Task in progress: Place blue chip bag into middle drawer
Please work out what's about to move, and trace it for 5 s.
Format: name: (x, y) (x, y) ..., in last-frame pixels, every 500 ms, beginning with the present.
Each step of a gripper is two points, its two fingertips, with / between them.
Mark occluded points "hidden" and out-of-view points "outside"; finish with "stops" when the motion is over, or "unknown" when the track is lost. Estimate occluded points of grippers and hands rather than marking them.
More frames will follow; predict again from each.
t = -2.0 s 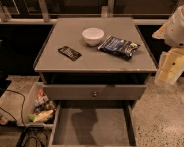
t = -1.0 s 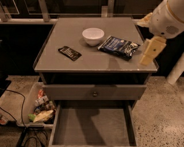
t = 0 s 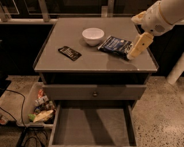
blue chip bag: (119, 47) (119, 47) (119, 47) (119, 47) (119, 47) (119, 46) (119, 46) (119, 46) (119, 46) (124, 52) (131, 65)
robot gripper with yellow fingers: (130, 57)/(132, 20) (124, 57)/(129, 27) (119, 57)/(124, 33) (118, 58)/(124, 35) (118, 56)/(122, 38) (118, 53)/(121, 41) (118, 50)/(120, 43) (118, 49)/(119, 45) (118, 50)/(119, 46) (125, 54)/(126, 50) (134, 69)/(135, 64)

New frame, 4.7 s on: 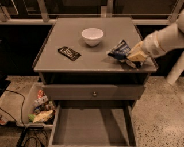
blue chip bag: (127, 55) (133, 70) (134, 81) (133, 90) (122, 100) (109, 107) (106, 109) (103, 110) (101, 112) (99, 113) (95, 115)
robot gripper with yellow fingers: (128, 58)/(129, 53) (137, 75)/(139, 69) (139, 86)/(141, 80) (138, 94)/(139, 88) (126, 103)/(128, 97) (113, 111)/(115, 106) (110, 112)/(111, 107) (107, 113)/(109, 109) (105, 115)/(106, 111) (102, 117)/(103, 113) (98, 118)/(99, 115)

